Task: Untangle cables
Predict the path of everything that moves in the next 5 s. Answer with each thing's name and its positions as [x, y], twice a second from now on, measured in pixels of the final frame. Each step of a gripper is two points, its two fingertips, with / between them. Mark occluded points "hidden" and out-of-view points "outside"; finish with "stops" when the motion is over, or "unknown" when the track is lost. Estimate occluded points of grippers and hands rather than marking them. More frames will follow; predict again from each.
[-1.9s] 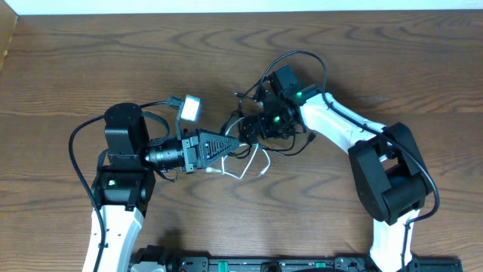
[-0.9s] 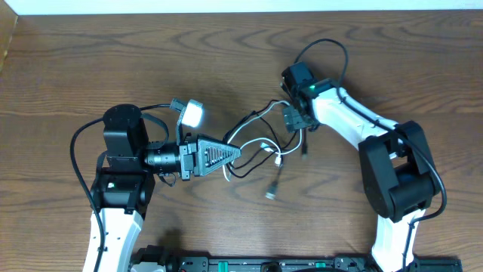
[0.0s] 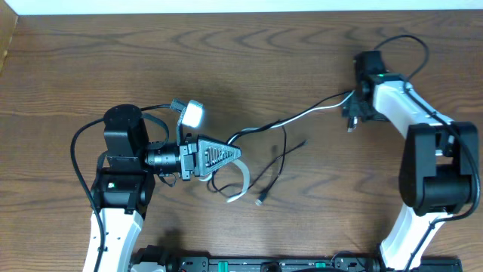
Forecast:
white cable: [268, 140] [266, 151] [258, 158] [250, 166] [239, 180] [238, 180] [229, 175] [221, 173] [213, 171] [213, 171] [221, 169]
black USB cable: [274, 143] [260, 155] [256, 154] [252, 155] [246, 160] [246, 160] [243, 156] [239, 153] [235, 150] [236, 150] [238, 147]
thin black cable: [255, 162] [242, 174] [242, 175] [241, 179] [235, 191] [235, 192] [233, 186] [228, 181] [223, 177] [224, 176] [229, 170]
robot's left gripper: [239, 151]/[240, 152] [240, 152]/[240, 153] [240, 153]/[240, 153] [235, 151]/[236, 151] [210, 167]/[211, 167] [203, 165]/[204, 165] [198, 152]/[199, 152] [183, 147]/[183, 146] stops
robot's right gripper: [356, 111]/[392, 115] [362, 107]/[394, 120] [358, 107]/[391, 118] [356, 106]/[388, 117] [347, 106]/[380, 115] [331, 104]/[363, 110] [280, 120]/[299, 119] [264, 146]/[288, 144] [243, 174]/[272, 167] [255, 175]/[269, 171] [275, 166]/[275, 166]

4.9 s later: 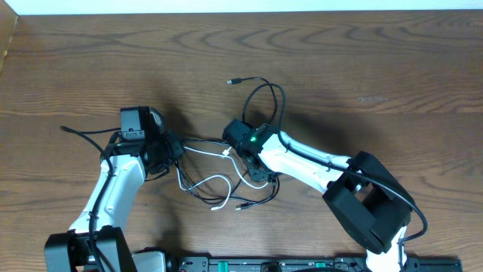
white cable: [220, 172] [229, 157] [228, 141] [226, 130] [223, 138] [223, 138] [222, 137] [221, 136] [223, 136] stops
black USB cable: [237, 149] [241, 138] [240, 123] [239, 114] stops
thin black cable: [228, 173] [231, 159] [233, 139] [234, 126] [235, 134] stops
robot's left gripper: [180, 150]/[181, 149] [187, 147]/[188, 146] stops
robot's right gripper: [272, 168]/[272, 168] [284, 144]/[284, 144] [278, 109]/[278, 109] [272, 97]/[277, 96] [261, 99]/[289, 95] [243, 110]/[264, 103] [220, 157]/[235, 149] [229, 157]/[229, 157] [251, 135]/[251, 135] [262, 143]/[271, 139] [265, 146]/[286, 140]

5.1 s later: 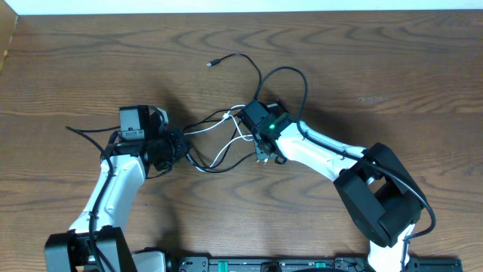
white cable: [226, 136] [227, 136] [227, 136] [230, 135] [232, 134] [231, 128] [232, 122] [232, 117] stops
thin black cable: [234, 134] [234, 134] [234, 134] [235, 134] [235, 134] [234, 131] [234, 126] stops
robot's left gripper: [189, 145]/[190, 144] [189, 145]/[190, 144] [189, 145]/[190, 144] [189, 145]/[190, 144] [189, 145]/[190, 144] [189, 145]/[190, 144] [189, 146]/[190, 146] [193, 152]/[194, 151] [185, 156]/[203, 145] [178, 154]/[205, 138] [181, 147]/[196, 139]
robot's right gripper: [267, 147]/[283, 143] [270, 148]/[284, 147] [262, 146]/[295, 147] [273, 149]/[307, 151] [274, 147]/[296, 151] [284, 139]/[284, 139] [280, 116]/[280, 116] [283, 101]/[283, 101] [276, 100]/[288, 100] [270, 99]/[296, 100] [270, 99]/[297, 100]

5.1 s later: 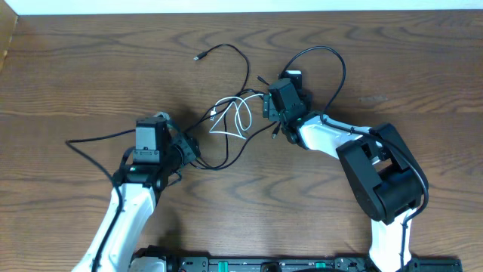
robot's left gripper: [182, 149]/[196, 141] [184, 160]/[195, 153] [183, 167]/[194, 160] [188, 158]/[189, 157] [192, 171]/[193, 170] [195, 170]/[196, 169] [193, 161]/[194, 161] [182, 153]/[183, 152] stops
robot's right gripper: [270, 99]/[297, 100] [269, 99]/[297, 100] [269, 99]/[297, 100] [268, 99]/[297, 100] [270, 99]/[297, 100] [270, 100]/[296, 100] [268, 100]/[297, 100] [269, 103]/[297, 100] [262, 107]/[288, 99] [255, 116]/[262, 112] [245, 122]/[258, 115]

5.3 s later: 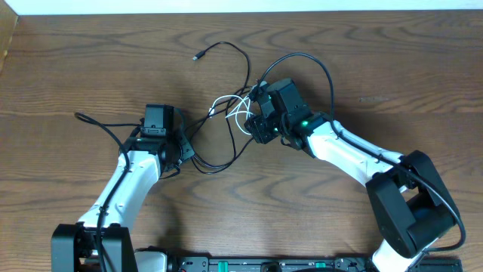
white cable: [241, 110] [241, 110] [238, 109] [239, 109] [238, 104] [236, 98] [232, 89] [245, 93] [276, 98] [285, 106] [281, 111]
black USB cable: [235, 109] [235, 109] [235, 109] [235, 109] [235, 109] [236, 109] [237, 109] [238, 110] [243, 110] [251, 111] [251, 112]
thin black cable: [232, 122] [232, 122] [232, 122] [232, 122] [232, 122] [233, 123] [235, 124] [236, 124] [242, 124] [248, 125] [251, 126]
robot's left gripper: [179, 154]/[185, 151] [178, 154]/[185, 151] [178, 154]/[185, 150] [178, 154]/[185, 150] [178, 154]/[185, 150] [178, 153]/[185, 150] [178, 153]/[185, 150] [178, 153]/[185, 150] [178, 153]/[185, 150] [178, 153]/[185, 150] [197, 148]/[210, 144]
robot's right gripper: [246, 125]/[261, 116] [232, 123]/[255, 110] [245, 118]/[245, 118] [232, 122]/[261, 108] [247, 109]/[247, 109] [237, 90]/[237, 90] [236, 77]/[236, 77] [256, 82]/[256, 82] [297, 87]/[297, 87] [311, 98]/[311, 98] [307, 117]/[307, 117]

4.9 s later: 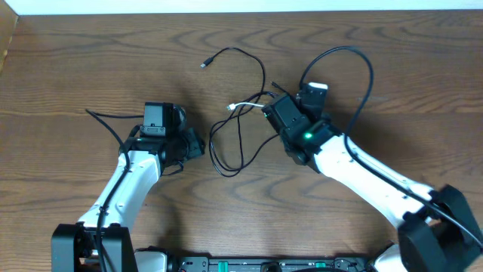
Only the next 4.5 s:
white cable: [282, 111] [275, 112] [265, 103] [264, 94] [299, 98] [328, 111] [338, 115] stops
robot's left gripper: [192, 148]/[205, 143] [215, 147]/[226, 146] [216, 147]/[227, 146] [212, 146]/[224, 145] stops
robot's right gripper: [310, 115]/[310, 115] [296, 115]/[296, 115] [252, 80]/[252, 80] [263, 76]/[263, 76] [304, 77]/[304, 77] [354, 105]/[356, 105] [325, 112]/[361, 116] [314, 140]/[346, 142] [318, 139]/[323, 139] [304, 137]/[336, 141]

